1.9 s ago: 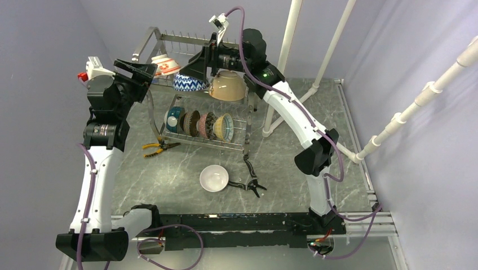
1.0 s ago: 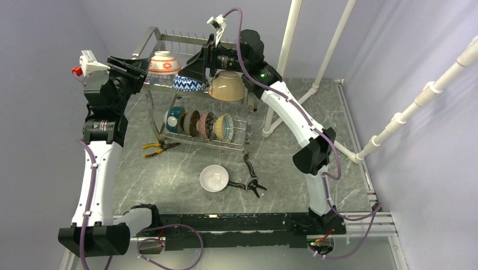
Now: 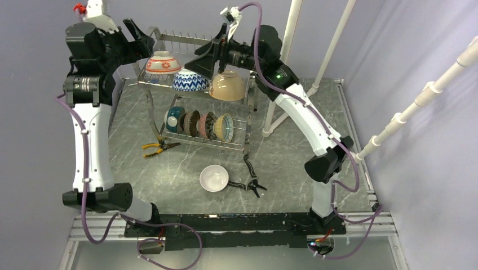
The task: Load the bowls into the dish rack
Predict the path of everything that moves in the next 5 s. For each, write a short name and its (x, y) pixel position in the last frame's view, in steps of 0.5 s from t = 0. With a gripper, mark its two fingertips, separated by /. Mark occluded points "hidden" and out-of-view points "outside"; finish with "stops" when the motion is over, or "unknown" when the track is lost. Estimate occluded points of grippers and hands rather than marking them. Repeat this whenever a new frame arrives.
white bowl with orange pattern: (162, 63) (162, 63) (162, 63) (162, 63) (162, 64) (158, 63) (156, 66) (156, 72) stops
robot's left gripper: (130, 45)/(153, 40) (150, 50)/(174, 50) (155, 50)/(177, 52) (159, 48)/(172, 49) (158, 48)/(172, 50) (157, 45)/(171, 48) (150, 43)/(165, 47) (151, 56)/(165, 59) (144, 55)/(169, 59) (131, 59)/(159, 63) (159, 127)/(179, 130)
robot's right gripper: (185, 65)/(194, 52) (197, 70)/(208, 55) (197, 77)/(209, 63) (199, 76)/(211, 62) (200, 78)/(212, 65) (200, 81)/(213, 68) (201, 82)/(213, 69) (201, 82)/(214, 69) (203, 82)/(215, 69) (223, 95)/(236, 79) (239, 145)/(252, 133)

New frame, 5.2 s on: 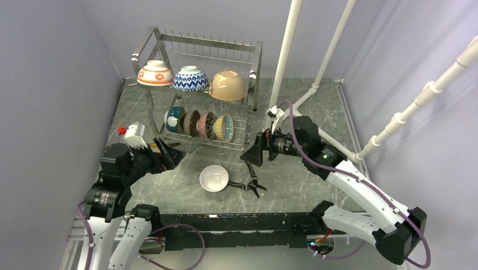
plain white bowl: (214, 178) (214, 178) (216, 175) (218, 173) (232, 177) (237, 175) (240, 174) (238, 172) (238, 170) (237, 169) (236, 164)
robot's left gripper: (168, 155)/(184, 152) (183, 180)/(195, 169) (200, 182)/(207, 178) (206, 178)/(207, 178) (220, 177)/(221, 177) (222, 175)/(225, 175) (216, 172)/(235, 172) (228, 174)/(241, 171) (231, 175)/(242, 172) (231, 173)/(240, 171) (230, 170)/(238, 168)
robot's right gripper: (241, 156)/(254, 146) (242, 161)/(255, 152) (242, 164)/(257, 158) (241, 172)/(255, 170) (234, 175)/(247, 173) (245, 174)/(246, 174) (248, 172)/(248, 172) (246, 169)/(247, 169) (245, 164)/(245, 164) stops

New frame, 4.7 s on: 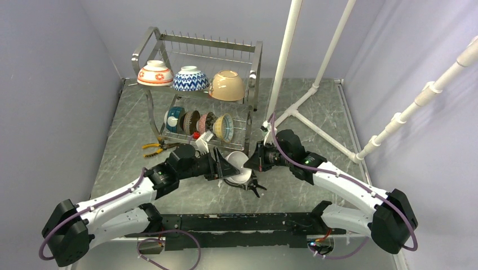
plain white bowl: (237, 168) (236, 160) (236, 132) (232, 99) (225, 63) (223, 45) (223, 42) (226, 45) (226, 48) stops
robot's left gripper: (232, 173)/(239, 171) (229, 165)/(238, 164) (230, 136)/(239, 140) (226, 101)/(238, 107) (214, 60)/(229, 64) (208, 41)/(221, 43) (206, 44)/(226, 50) (192, 43)/(213, 49) (195, 47)/(214, 53) (203, 47)/(219, 54) (204, 45)/(215, 49)
robot's right gripper: (245, 165)/(245, 164) (243, 156)/(244, 156) (246, 126)/(246, 126) (242, 88)/(243, 87) (233, 51)/(234, 50) (230, 35)/(231, 35) (231, 32)/(232, 32) (241, 39)/(242, 39) (241, 41)/(242, 41) (237, 41)/(238, 41) (238, 40)/(239, 39)

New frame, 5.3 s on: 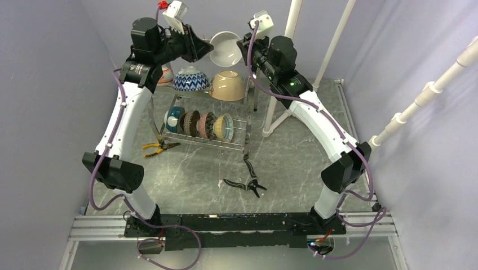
white bowl with orange pattern: (155, 74) hidden (155, 74) (155, 74) (155, 74) (155, 74) (155, 74) (155, 74) (155, 74) (152, 74) (146, 73)
plain white bowl: (226, 49) (231, 48) (222, 47) (228, 43) (233, 40) (234, 38) (228, 36) (226, 36) (216, 33) (203, 31) (201, 34)
large tan bowl: (227, 86) (227, 86) (227, 86) (227, 86) (227, 86) (227, 86) (227, 86) (227, 86) (227, 86) (222, 88) (213, 92)
robot's left gripper: (209, 45)/(212, 46) (216, 43)/(216, 43) (209, 41)/(210, 41) (215, 35)/(215, 35) (220, 31)/(220, 31) (222, 28)/(222, 28) (216, 25)/(216, 25) (216, 28)/(216, 28) (206, 24)/(206, 24) (164, 19)/(164, 19) (170, 30)/(170, 30)
robot's right gripper: (238, 42)/(239, 42) (243, 42)/(245, 41) (236, 46)/(248, 39) (232, 39)/(243, 33) (229, 44)/(240, 39) (233, 43)/(245, 38) (237, 38)/(243, 36) (236, 37)/(243, 35) (231, 43)/(241, 41) (242, 68)/(260, 64) (245, 87)/(261, 83)

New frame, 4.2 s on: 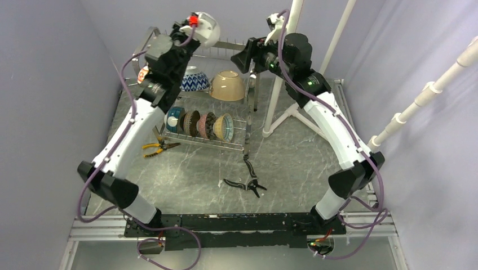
white bowl with orange pattern: (155, 74) (149, 73) (143, 73) (136, 73) (130, 72) (123, 72) stops
plain white bowl: (204, 29) (202, 32) (201, 35) (199, 38) (197, 42) (196, 45) (199, 47) (199, 50) (195, 54) (191, 59) (196, 72)
metal two-tier dish rack: (200, 91) (197, 92) (194, 94) (190, 95) (187, 97) stops
blue zigzag bowl: (190, 79) hidden hidden hidden hidden hidden hidden (151, 87) hidden hidden hidden
large tan bowl: (227, 86) (218, 90) (209, 93) (199, 97) (190, 101) (181, 105) stops
small brown bowl: (190, 123) (186, 124) (181, 125) (177, 126) (172, 127) (167, 128) stops
small pink bowl: (206, 125) (201, 127) (196, 129) (191, 131) (185, 132) (180, 134) stops
small yellow and blue bowl: (223, 128) (218, 131) (212, 133) (207, 136) (201, 139) (196, 142) stops
robot's left gripper: (188, 21)/(188, 22) (164, 23)/(164, 23) (170, 30)/(170, 31) (171, 31)/(171, 32) (172, 33)/(172, 33) (177, 37)/(177, 37) (183, 38)/(183, 38) (185, 41)/(185, 42) (185, 44)/(185, 44) (192, 50)/(192, 50) (204, 54)/(206, 56)
robot's right gripper: (232, 57)/(248, 53) (248, 77)/(265, 73) (241, 88)/(254, 85) (232, 93)/(236, 92) (200, 114)/(205, 110) (216, 101)/(229, 90) (202, 61)/(212, 59) (203, 41)/(208, 46) (197, 39)/(202, 47) (195, 44)/(199, 51) (195, 47)/(197, 53)

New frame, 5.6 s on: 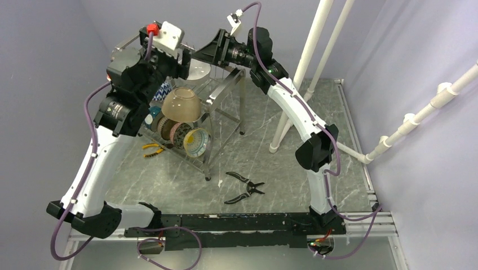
white bowl with orange pattern: (123, 72) hidden hidden hidden (132, 69) (132, 69) (132, 70) (132, 71) (130, 69) (127, 65) (124, 61)
plain white bowl: (196, 70) (198, 70) (199, 70) (198, 70) (198, 70) (198, 70) (198, 72) (198, 73) (194, 75) (187, 78) (181, 80)
blue zigzag bowl: (153, 87) (157, 87) (158, 87) (158, 87) (158, 87) (158, 87) (157, 87) (156, 88) (150, 88) (141, 86) (135, 84)
large tan bowl: (181, 105) (185, 106) (186, 106) (186, 106) (186, 106) (186, 106) (184, 107) (183, 109) (174, 110) (159, 112) (148, 112)
small pink bowl: (180, 134) (184, 134) (185, 134) (185, 134) (185, 134) (185, 134) (185, 135) (184, 137) (179, 138) (171, 139) (166, 139)
small yellow and blue bowl: (196, 142) (198, 143) (199, 143) (199, 143) (199, 143) (199, 143) (198, 144) (197, 146) (192, 147) (183, 148) (178, 149)
robot's left gripper: (168, 39)/(192, 51) (164, 61)/(190, 67) (135, 76)/(165, 75) (135, 121)/(147, 117) (159, 141)/(159, 141) (169, 116)/(169, 116) (163, 102)/(163, 102) (154, 93)/(154, 93) (144, 85)/(144, 85) (137, 74)/(137, 74) (140, 67)/(140, 67)
robot's right gripper: (193, 55)/(199, 58) (196, 63)/(205, 61) (209, 48)/(225, 42) (225, 58)/(242, 57) (233, 61)/(251, 61) (227, 67)/(243, 66) (226, 70)/(239, 69) (227, 73)/(239, 73) (224, 75)/(236, 75) (215, 83)/(227, 82) (204, 93)/(216, 89)

